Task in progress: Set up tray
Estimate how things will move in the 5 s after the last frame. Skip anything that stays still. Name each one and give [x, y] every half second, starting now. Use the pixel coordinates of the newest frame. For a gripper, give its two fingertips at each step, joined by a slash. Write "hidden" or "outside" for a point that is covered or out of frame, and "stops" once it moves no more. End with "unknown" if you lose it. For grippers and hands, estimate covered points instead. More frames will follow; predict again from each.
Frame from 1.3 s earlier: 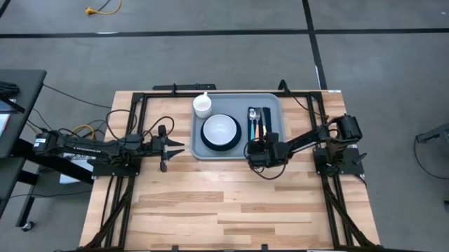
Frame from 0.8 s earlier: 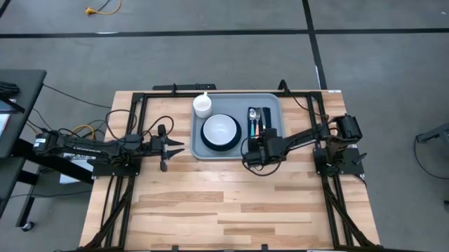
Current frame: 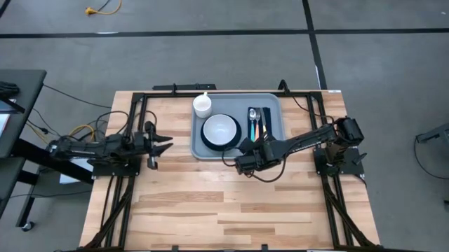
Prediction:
robot's right gripper: [248, 151]/[254, 145] [244, 158]/[248, 150] [232, 163]/[236, 156] [254, 156]/[255, 147] [273, 163]/[272, 155] stops

